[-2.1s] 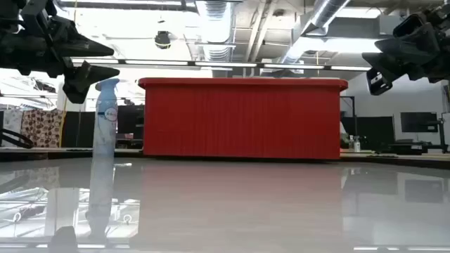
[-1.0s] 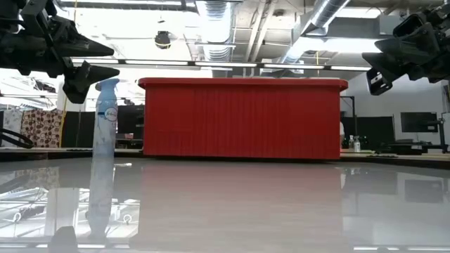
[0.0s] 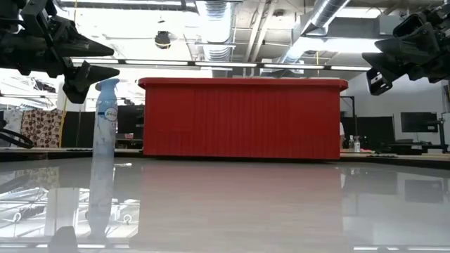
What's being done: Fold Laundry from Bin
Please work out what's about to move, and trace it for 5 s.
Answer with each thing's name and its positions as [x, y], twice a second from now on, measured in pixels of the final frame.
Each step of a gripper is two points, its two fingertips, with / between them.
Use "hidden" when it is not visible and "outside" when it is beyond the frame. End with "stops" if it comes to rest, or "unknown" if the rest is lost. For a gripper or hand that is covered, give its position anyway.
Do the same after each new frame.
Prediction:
robot's left gripper: [118, 71]/[113, 54] [120, 73]/[116, 57] [120, 74]/[120, 61] [116, 66]/[120, 56] [116, 70]/[120, 60] [116, 76]/[120, 66] [116, 78]/[120, 69] stops
robot's right gripper: [374, 51]/[363, 62] [372, 42]/[360, 53] outside/[359, 7] outside [256, 27]/[262, 29] [226, 91]/[232, 92] [231, 101]/[240, 104] [232, 104]/[241, 108] [235, 120]/[241, 122] [231, 97]/[232, 97] [223, 47]/[223, 47]

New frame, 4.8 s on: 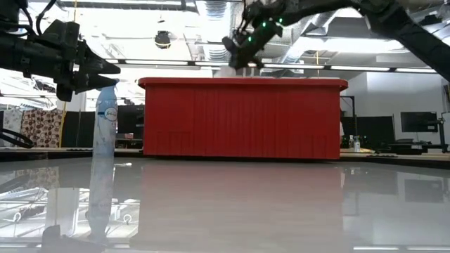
white shirt: [229, 112] [224, 84] [235, 62] [244, 43] [245, 41] [299, 48] [341, 55] [339, 82] [337, 109] [274, 122] [211, 135]
robot's right gripper: [227, 66]/[227, 67] [219, 2]/[219, 3] outside outside outside outside outside outside outside [158, 44]/[159, 49] [168, 16]/[168, 39]

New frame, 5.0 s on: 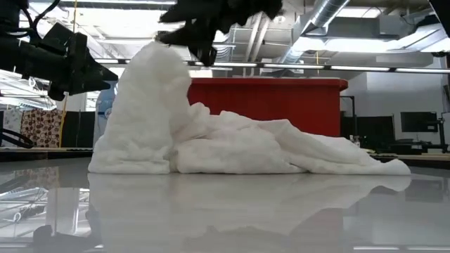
robot's left gripper: [111, 83]/[118, 76] [119, 55]/[122, 51] [151, 81]/[151, 81] [178, 103]/[178, 103] [189, 112]/[189, 112] [196, 92]/[196, 92] [174, 73]/[166, 70] [146, 21]/[127, 25] outside/[144, 7] outside [171, 22]/[162, 32]
robot's right gripper: [168, 16]/[168, 39] [253, 95]/[255, 96] [263, 103]/[263, 102] [257, 103]/[257, 103] [262, 106]/[263, 105] [274, 84]/[274, 84] [307, 39]/[306, 42] [328, 67]/[323, 69] [336, 109]/[327, 106] [308, 161]/[302, 144] [299, 154]/[299, 152]

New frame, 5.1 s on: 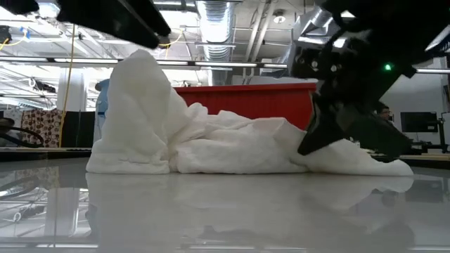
white shirt: [212, 134] [221, 132] [227, 130] [233, 127] [237, 125] [235, 124] [211, 109] [207, 86] [239, 65] [277, 55] [322, 61]
robot's left gripper: [174, 30]/[165, 42] [183, 25]/[177, 34] [183, 40]/[179, 49] [158, 130]/[141, 160] [164, 143]/[154, 169] [166, 142]/[165, 143] [159, 57]/[159, 57] outside outside outside outside
robot's right gripper: [296, 148]/[296, 147] [279, 90]/[279, 89] [279, 53]/[279, 52] [278, 56]/[278, 56] [277, 56]/[277, 56] [279, 54]/[279, 53] [282, 12]/[283, 11] outside outside outside outside

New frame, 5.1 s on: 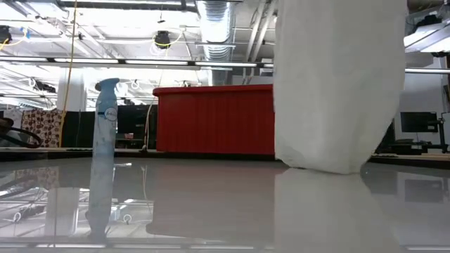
white shirt: [332, 63] [271, 77] [234, 102] [197, 127] [182, 140] [180, 149] [179, 154] [180, 155] stops
robot's left gripper: outside outside outside [135, 53]/[135, 53] [100, 92]/[100, 92] [86, 99]/[87, 100] [78, 95]/[86, 108] [97, 77]/[105, 88] [118, 75]/[110, 78] [98, 124]/[84, 140] [100, 122]/[88, 138]
robot's right gripper: outside outside [223, 56]/[223, 55] [213, 76]/[213, 75] [201, 76]/[201, 76] [195, 95]/[197, 94] [224, 23]/[221, 38] outside/[276, 5] outside/[323, 3] [308, 125]/[279, 116] [300, 188]/[283, 170]

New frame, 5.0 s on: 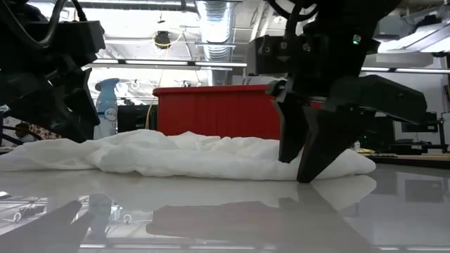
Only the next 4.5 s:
white shirt: [181, 157] [183, 157] [221, 157] [233, 160] [236, 164] [236, 166] [236, 167] [231, 170] [225, 172] [221, 174]
robot's left gripper: [100, 122]/[88, 138] [88, 131]/[71, 147] [76, 138]/[52, 153] outside outside [111, 95]/[117, 94] [85, 148]/[95, 151] [68, 167]/[74, 173] [0, 180]/[1, 180] outside
robot's right gripper: [300, 188]/[283, 170] [310, 175]/[309, 174] [440, 153]/[438, 152] outside outside outside outside outside [349, 43]/[354, 41] [305, 65]/[310, 60]

